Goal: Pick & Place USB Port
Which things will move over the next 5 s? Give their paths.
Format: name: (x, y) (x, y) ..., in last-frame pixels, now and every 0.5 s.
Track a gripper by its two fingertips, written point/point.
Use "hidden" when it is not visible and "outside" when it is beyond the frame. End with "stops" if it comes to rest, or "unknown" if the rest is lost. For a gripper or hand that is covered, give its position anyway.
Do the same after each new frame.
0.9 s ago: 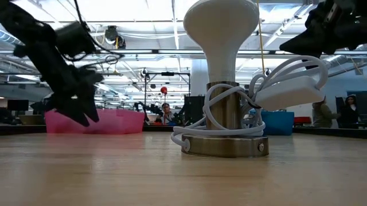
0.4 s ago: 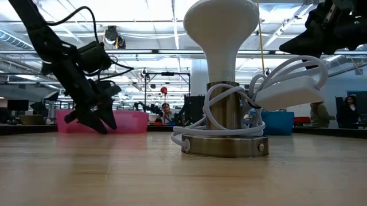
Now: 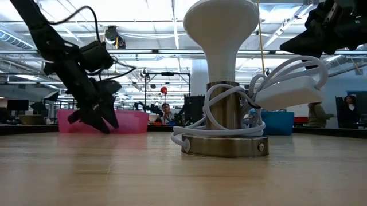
robot's left gripper: (110, 133)/(118, 128) (93, 108)/(100, 100) (57, 117)/(66, 106) (60, 118)/(69, 108) (61, 118)/(69, 110) (62, 118)/(66, 112) (63, 114)/(67, 107) (79, 83)/(84, 69) (82, 78)/(87, 65) stops
robot's right gripper: (281, 49)/(281, 49) (283, 47)/(283, 47) (285, 48)/(285, 48) (293, 62)/(293, 62) (285, 71)/(285, 71) stops

